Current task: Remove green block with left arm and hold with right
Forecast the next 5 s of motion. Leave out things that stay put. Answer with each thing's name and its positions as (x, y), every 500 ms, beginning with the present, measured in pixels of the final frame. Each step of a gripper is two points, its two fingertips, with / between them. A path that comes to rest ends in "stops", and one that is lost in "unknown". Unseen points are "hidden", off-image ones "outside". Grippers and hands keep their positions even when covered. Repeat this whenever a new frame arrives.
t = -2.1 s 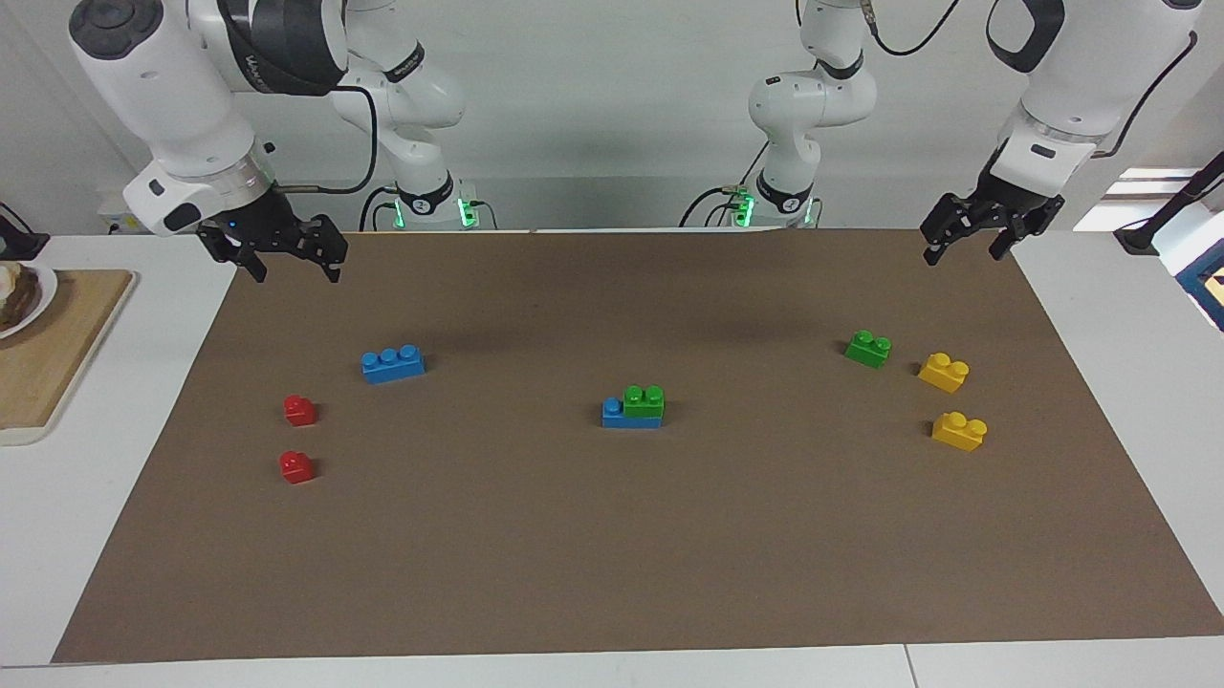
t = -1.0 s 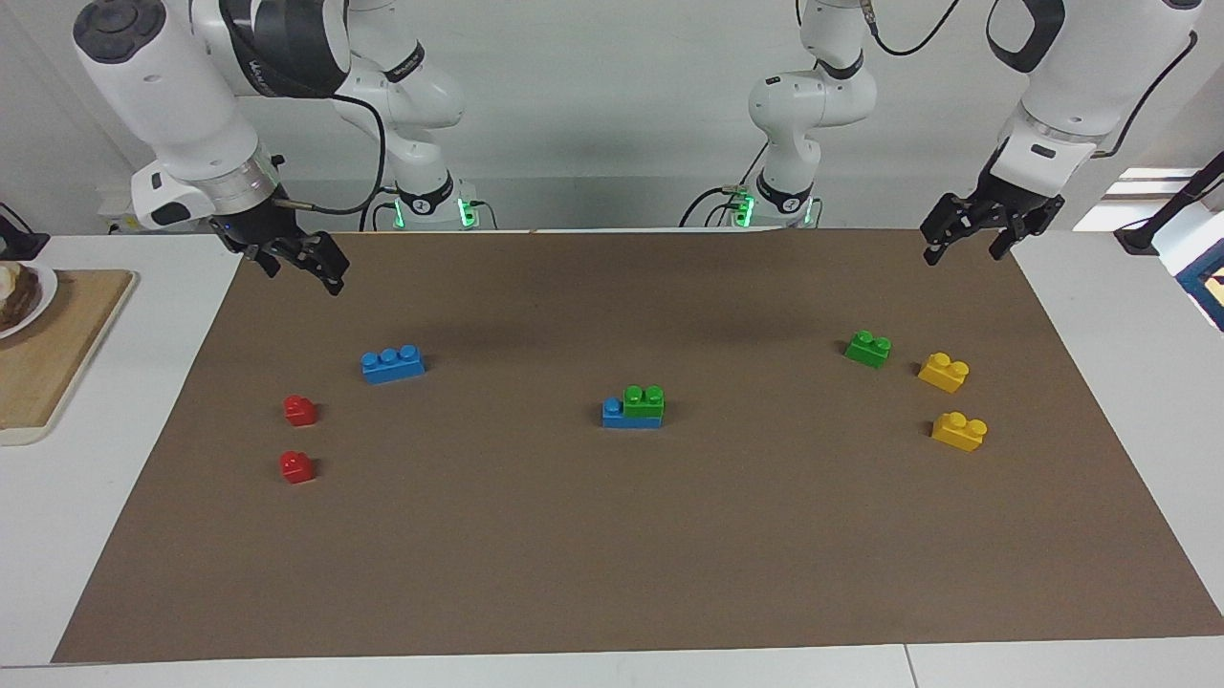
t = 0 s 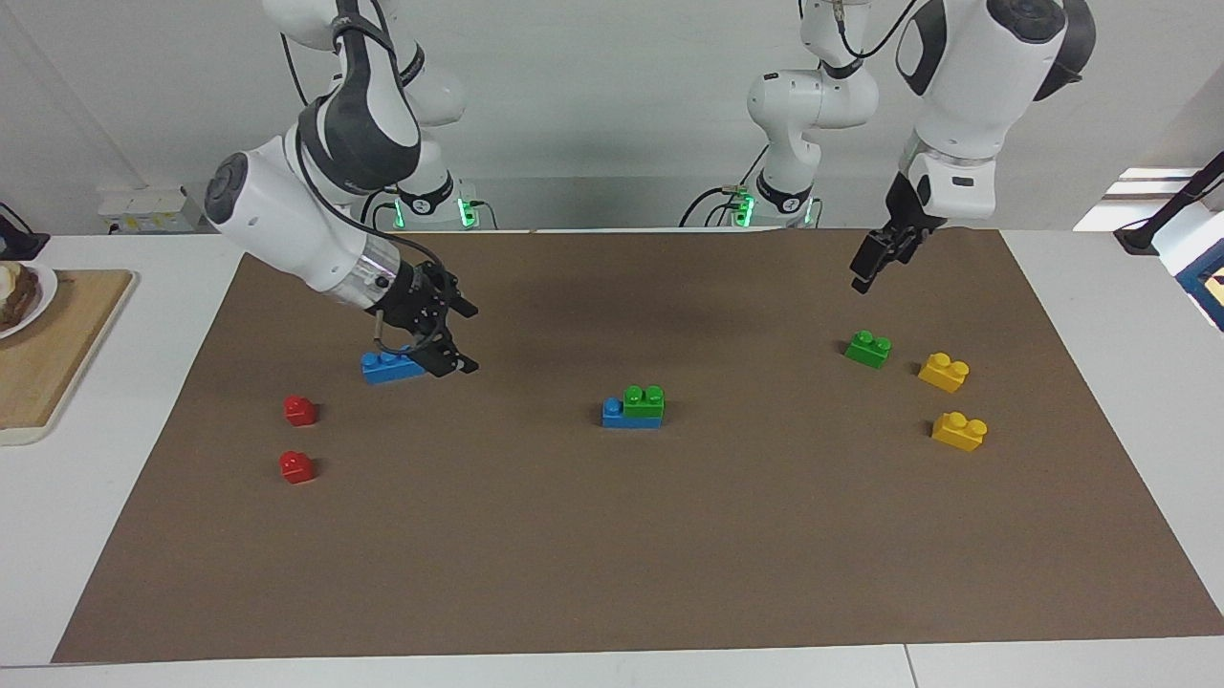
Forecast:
robot's left gripper: (863, 288)/(900, 261) (783, 294)/(795, 256) (723, 332)/(722, 290) (699, 376)/(692, 331) (683, 403)/(671, 357) (673, 413)/(659, 368) (658, 411)/(644, 366) (651, 414)/(637, 370) (652, 415)/(638, 371) (654, 416)/(639, 372) (649, 410)/(644, 394)
robot's right gripper: (476, 317)/(476, 368) (528, 343)/(526, 393) (570, 362)/(569, 408) (588, 382)/(588, 426) (600, 379)/(600, 423) (609, 380)/(610, 422) (607, 389)/(607, 431) (610, 393)/(609, 436) (613, 405)/(613, 432) stops

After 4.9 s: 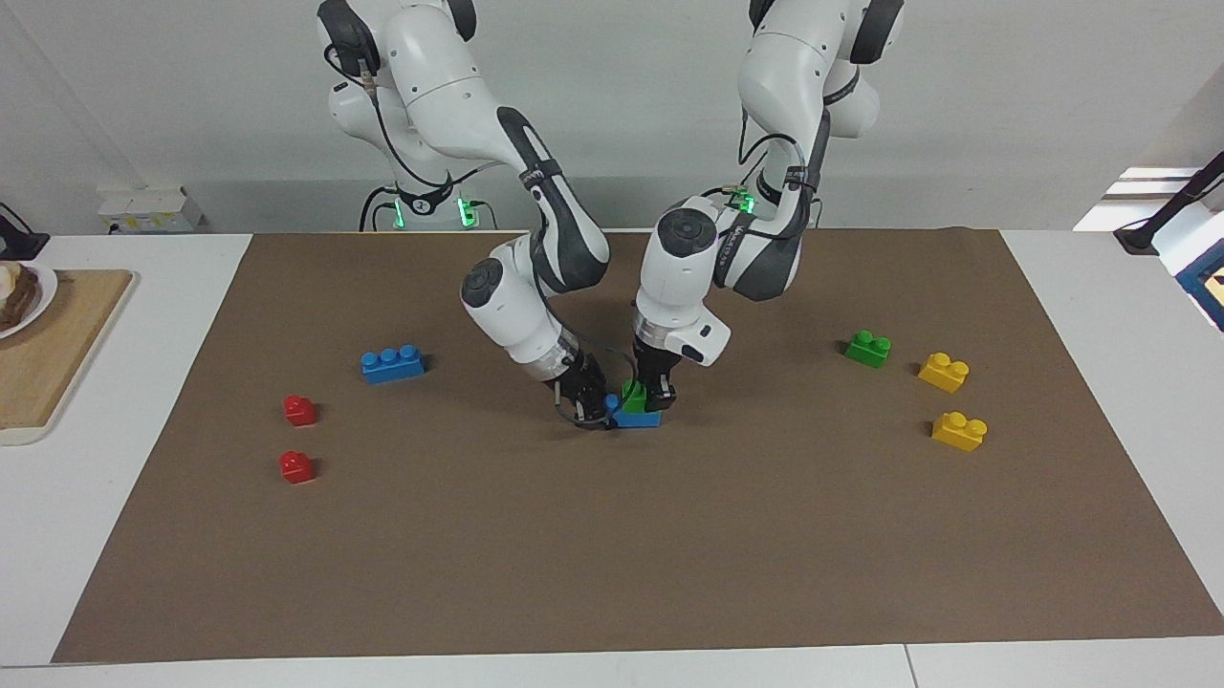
green block: (641, 398) (641, 393) (697, 366) (778, 373) (832, 381) (860, 391) (867, 400) (876, 407) stops
long blue block: (631, 413) (631, 413) (626, 414) (561, 433) (489, 441) (422, 437) (386, 436) stops
robot's left gripper: (650, 411)/(644, 393) (650, 406)/(646, 390) (706, 375)/(699, 358) (781, 389)/(780, 371) (852, 398)/(853, 381) (872, 401)/(877, 386) (876, 415)/(881, 400) (884, 422)/(889, 408) (887, 426)/(896, 402) (898, 413)/(912, 376) (916, 378)/(939, 344)
robot's right gripper: (613, 412)/(613, 428) (613, 413)/(613, 429) (611, 415)/(611, 430) (555, 432)/(556, 449) (456, 443)/(456, 461) (397, 441)/(396, 458) (373, 440)/(371, 457) (373, 442)/(370, 459) (375, 442)/(372, 460) (377, 433)/(370, 470) (379, 416)/(372, 464)

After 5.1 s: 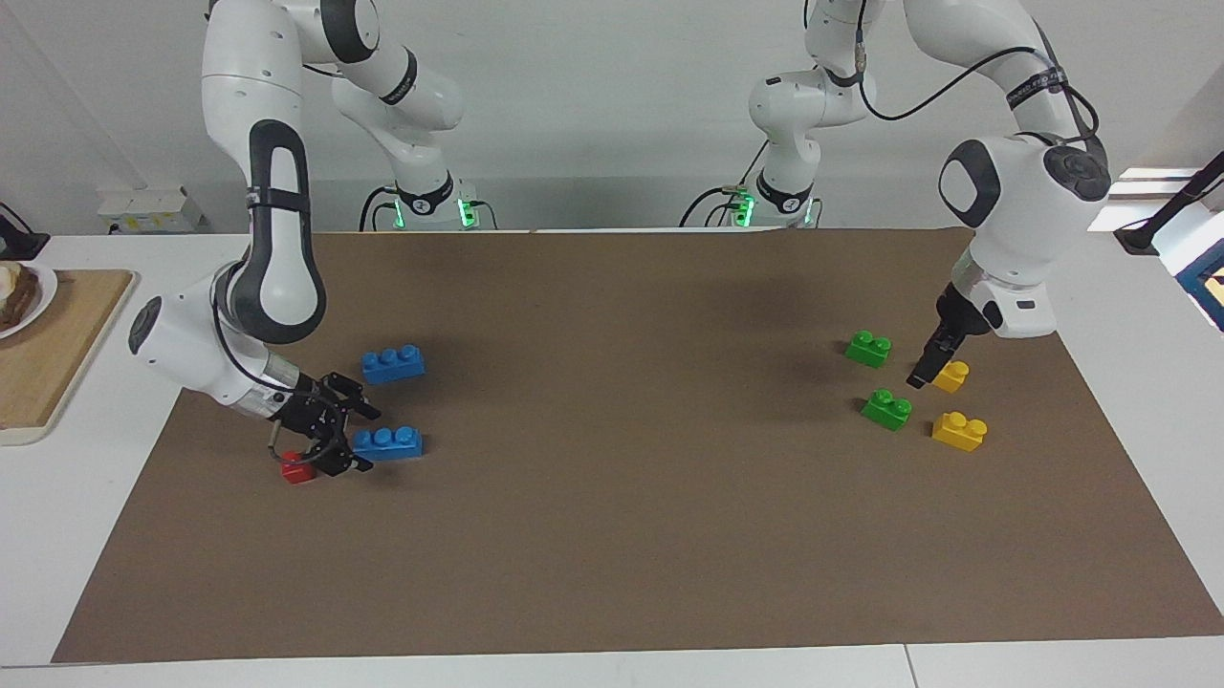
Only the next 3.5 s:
robot's left gripper: (916, 371)/(944, 339) (916, 319)/(965, 304) (911, 290)/(967, 280) (914, 282)/(976, 276) (920, 270)/(981, 265) stops
robot's right gripper: (376, 412)/(370, 459) (334, 383)/(338, 429) (294, 335)/(322, 365) (295, 261)/(353, 271) (267, 250)/(336, 251) stops

